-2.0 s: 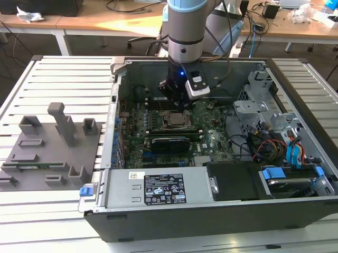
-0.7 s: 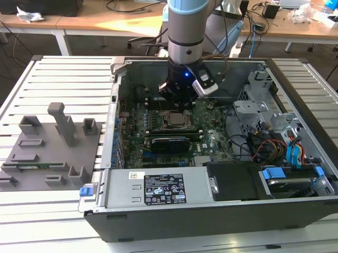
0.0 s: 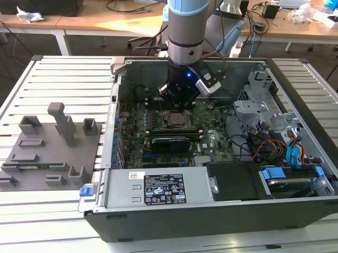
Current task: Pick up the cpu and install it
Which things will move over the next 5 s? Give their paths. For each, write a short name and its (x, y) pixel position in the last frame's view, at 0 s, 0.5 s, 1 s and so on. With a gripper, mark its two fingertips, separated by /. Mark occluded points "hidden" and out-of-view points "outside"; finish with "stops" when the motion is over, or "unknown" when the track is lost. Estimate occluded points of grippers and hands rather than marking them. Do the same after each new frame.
gripper: (180, 112)/(180, 112) (180, 112)/(180, 112) (180, 114)/(180, 114) (179, 114)/(179, 114) (179, 114)/(179, 114) (176, 114)/(175, 114) (172, 114)/(172, 114) (172, 115)/(172, 115) (172, 116)/(171, 116) stops

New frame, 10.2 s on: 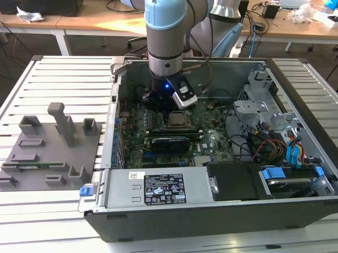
gripper: (166, 120)/(166, 120) (166, 120)/(166, 120) (166, 119)/(166, 119) (166, 117)/(166, 117) (166, 113)/(166, 113) (167, 109)/(166, 109) (167, 109)/(167, 109) (172, 109)/(172, 109) (176, 109)/(176, 109) (180, 109)/(180, 109) (180, 109)/(180, 109)

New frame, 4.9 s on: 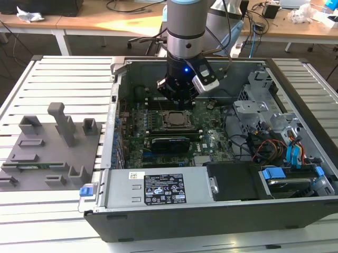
gripper: (180, 109)/(180, 109) (180, 109)/(180, 109) (180, 109)/(180, 109) (180, 109)/(180, 109) (180, 109)/(180, 109) (178, 109)/(178, 109) (176, 109)/(176, 109) (175, 109)/(175, 110) (173, 110)/(173, 110) (171, 110)/(171, 110) (166, 110)/(166, 110)

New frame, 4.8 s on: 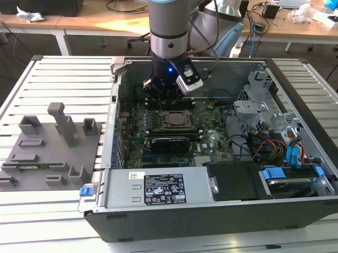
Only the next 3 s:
gripper: (168, 110)/(168, 110) (164, 110)/(164, 110) (161, 110)/(161, 110) (158, 110)/(157, 110) (155, 110)/(154, 110) (155, 109)/(154, 109) (154, 106)/(154, 106)

